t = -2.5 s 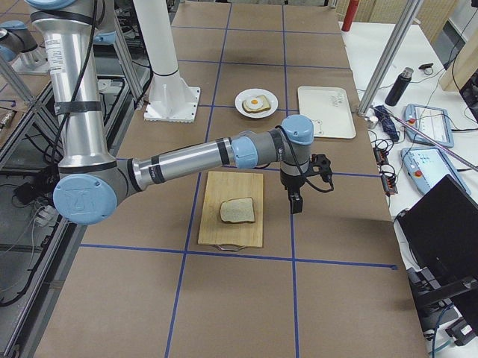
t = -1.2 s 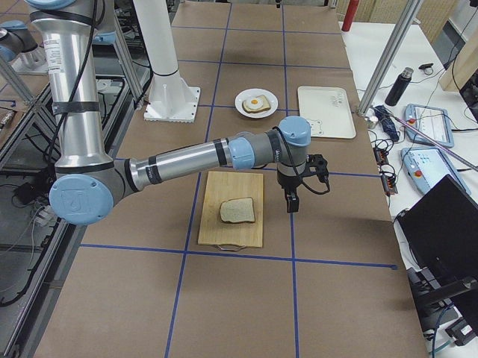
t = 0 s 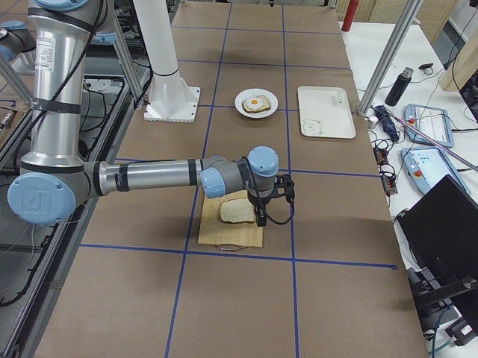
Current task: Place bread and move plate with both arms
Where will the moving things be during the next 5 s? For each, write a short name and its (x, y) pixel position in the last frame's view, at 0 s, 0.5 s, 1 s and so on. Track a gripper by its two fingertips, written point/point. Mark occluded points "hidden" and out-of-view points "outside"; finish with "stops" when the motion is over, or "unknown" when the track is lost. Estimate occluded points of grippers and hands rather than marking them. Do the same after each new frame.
robot's right gripper: (257, 200)/(260, 223) (247, 201)/(251, 223) (246, 208)/(250, 227) (245, 213)/(248, 230) (243, 212)/(246, 229) (242, 213)/(245, 229) (242, 217)/(244, 229) (243, 220)/(244, 228) (245, 219)/(245, 222) (247, 212)/(247, 213) (257, 186)/(257, 187)

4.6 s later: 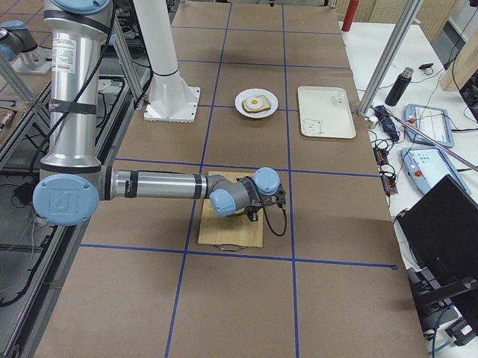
plain bread slice: (240, 204) hidden hidden hidden hidden hidden hidden hidden (256, 97) (256, 99) (256, 101)
robot's right gripper: (248, 211)/(248, 211) (259, 181)/(259, 182) (275, 143)/(275, 143) (270, 105)/(270, 106) (258, 90)/(258, 90) (257, 86)/(257, 86) (257, 88)/(257, 88) (258, 88)/(258, 89) (259, 90)/(259, 90) (260, 92)/(260, 92) (261, 95)/(261, 95)

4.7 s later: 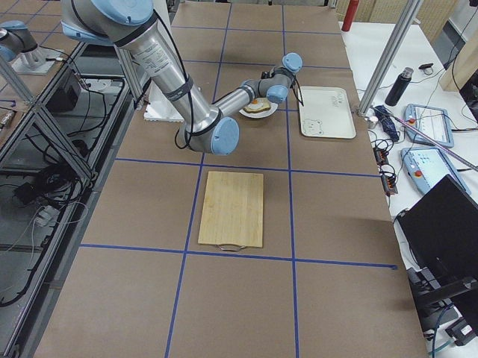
robot's left gripper: (273, 1)/(271, 7) (273, 1)/(272, 7) (274, 1)/(272, 7) (278, 2)/(279, 6) (276, 16)/(278, 17) (270, 37)/(273, 38) (262, 61)/(266, 61) (259, 74)/(264, 72) (257, 81)/(262, 79) (254, 86)/(258, 85) (252, 89)/(255, 88)
robot's right gripper: (260, 93)/(260, 93) (261, 97)/(261, 97) (262, 96)/(262, 100) (269, 96)/(270, 103) (288, 113)/(289, 123) (296, 131)/(296, 150) (297, 159)/(300, 179) (299, 171)/(302, 192) (300, 172)/(303, 193) (298, 173)/(300, 194) (294, 174)/(297, 195)

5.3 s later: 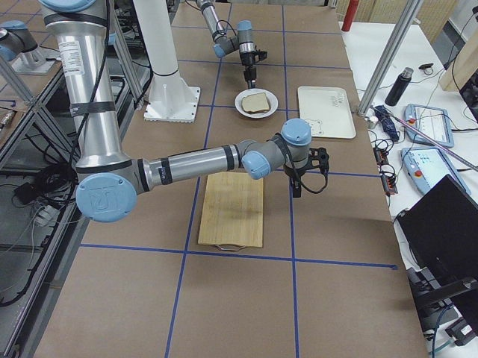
plain bread slice: (255, 102) (255, 102) (255, 102) (255, 102) (257, 101) (260, 100) (274, 97) (301, 93) (313, 95) (320, 99) (325, 102)
round white plate: (256, 103) (256, 103) (256, 103) (256, 103) (258, 102) (260, 101) (274, 98) (300, 93) (311, 96) (318, 101) (323, 104)
toast with fried egg: (256, 104) (256, 104) (256, 104) (256, 104) (258, 103) (260, 102) (274, 99) (301, 95) (312, 97) (319, 102) (323, 104)
robot's left gripper: (251, 90)/(254, 89) (253, 91)/(255, 90) (250, 94)/(253, 93) (250, 96)/(252, 94) (250, 96)/(251, 95) (252, 92)/(252, 92) (261, 87)/(261, 86) (286, 84)/(287, 84) (304, 91)/(305, 90) (307, 97)/(308, 97) (307, 99)/(308, 98)

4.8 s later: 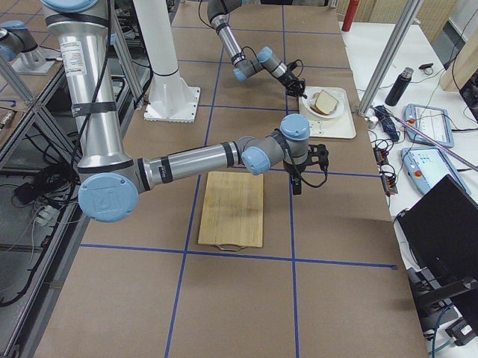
robot's left gripper: (307, 99)/(308, 99) (300, 96)/(306, 92) (282, 79)/(294, 72) (270, 59)/(276, 56) (275, 38)/(276, 43) (283, 14)/(280, 24) (284, 3)/(281, 11) outside/(280, 3) outside/(275, 1) stops
robot's right gripper: (294, 172)/(297, 193) (294, 172)/(297, 192) (294, 171)/(297, 192) (295, 168)/(298, 188) (297, 164)/(300, 185) (298, 170)/(302, 190) (302, 169)/(305, 189) (293, 170)/(296, 190) (292, 170)/(295, 190) (288, 176)/(291, 196) (285, 176)/(289, 197)

